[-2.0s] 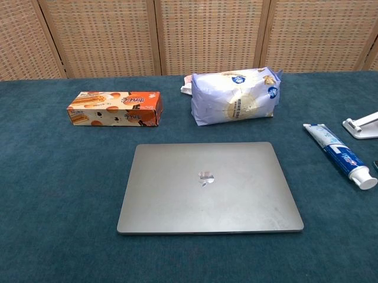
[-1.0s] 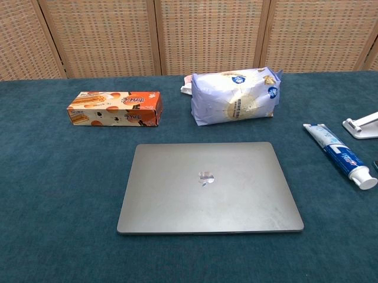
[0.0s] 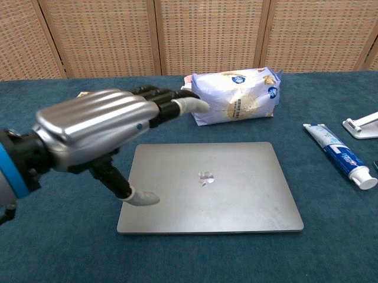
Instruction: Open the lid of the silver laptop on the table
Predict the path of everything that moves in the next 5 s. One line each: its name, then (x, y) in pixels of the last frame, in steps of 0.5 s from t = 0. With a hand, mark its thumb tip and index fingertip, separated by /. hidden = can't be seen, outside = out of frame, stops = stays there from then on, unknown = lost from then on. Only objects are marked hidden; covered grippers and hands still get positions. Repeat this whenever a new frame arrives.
silver laptop: (208, 187) (208, 187) (208, 187) (208, 187) (208, 186) (209, 185) (210, 184) (211, 176) (213, 167) (212, 162) (211, 156)
left robot hand: (158, 200)/(208, 108) (195, 237)/(242, 156) (205, 240)/(246, 165) (213, 240)/(249, 170) (216, 239)/(251, 168) (220, 233)/(253, 161) (221, 233)/(255, 160) (228, 210)/(258, 153) (230, 177)/(265, 121) (224, 149)/(256, 93) (220, 124)/(249, 68)

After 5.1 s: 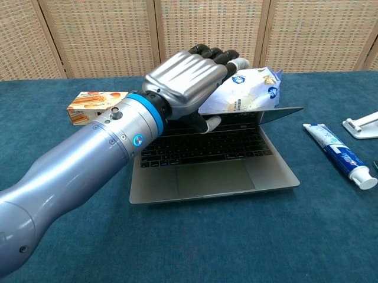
silver laptop: (211, 155) (211, 152) (210, 149) (210, 147) (210, 145) (210, 143) (208, 136) (206, 130) (204, 126) stops
left robot hand: (220, 119)/(248, 63) (220, 108)/(249, 51) (220, 99)/(249, 40) (219, 94)/(249, 35) (218, 91)/(247, 32) (214, 87)/(242, 29) (202, 74)/(228, 19) (184, 66)/(205, 14) (165, 60)/(183, 13) (159, 53)/(176, 5) (131, 46)/(153, 0)
right robot hand: outside (356, 162)/(339, 135) (320, 187)/(295, 162) (293, 200)/(268, 177) (281, 209)/(257, 188) (278, 210)/(256, 190) (280, 210)/(257, 190) (280, 210)/(258, 189) (281, 209)/(259, 189) (284, 205)/(262, 185) (303, 179)/(279, 157)

